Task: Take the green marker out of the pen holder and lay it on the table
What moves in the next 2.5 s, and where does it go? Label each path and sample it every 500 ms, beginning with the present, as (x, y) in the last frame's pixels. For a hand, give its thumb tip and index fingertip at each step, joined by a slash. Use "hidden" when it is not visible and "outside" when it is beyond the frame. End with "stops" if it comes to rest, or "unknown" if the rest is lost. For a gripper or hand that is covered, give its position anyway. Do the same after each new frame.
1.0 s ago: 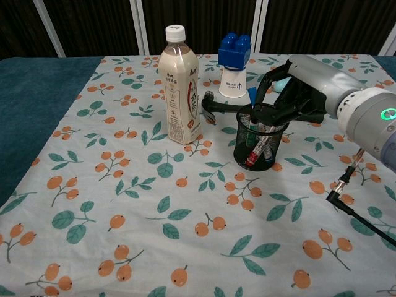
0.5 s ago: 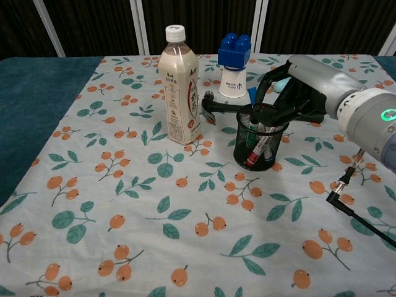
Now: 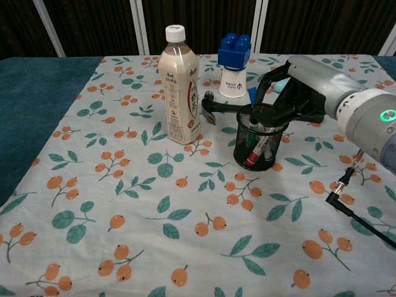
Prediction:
green marker with black cap: (252, 132) (249, 118) (290, 48) (342, 74) (331, 137) (327, 178)
black five-fingered robot hand: (256, 114)/(254, 112) (254, 100)/(252, 97) (308, 14)/(303, 14) (366, 38)/(361, 30) (360, 75)/(354, 59) outside

